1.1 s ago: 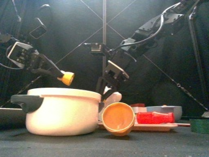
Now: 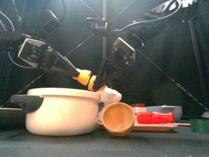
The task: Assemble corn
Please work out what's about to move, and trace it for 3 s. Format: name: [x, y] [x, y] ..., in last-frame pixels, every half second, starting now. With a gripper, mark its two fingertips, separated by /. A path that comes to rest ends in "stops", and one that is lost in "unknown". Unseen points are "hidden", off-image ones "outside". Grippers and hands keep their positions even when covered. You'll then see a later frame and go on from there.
yellow toy corn half: [83, 77] [83, 78] [84, 79] [85, 81] [84, 80] [84, 80] [83, 79]
robot's left gripper: [80, 69]/[74, 68] [81, 69]/[75, 69] [81, 71]/[75, 71] stops
robot's right gripper: [93, 87]/[95, 86] [93, 87]/[95, 86] [93, 87]/[95, 86] [93, 88]/[95, 87] [93, 87]/[95, 87] [91, 84]/[92, 83] [90, 82]/[91, 82]

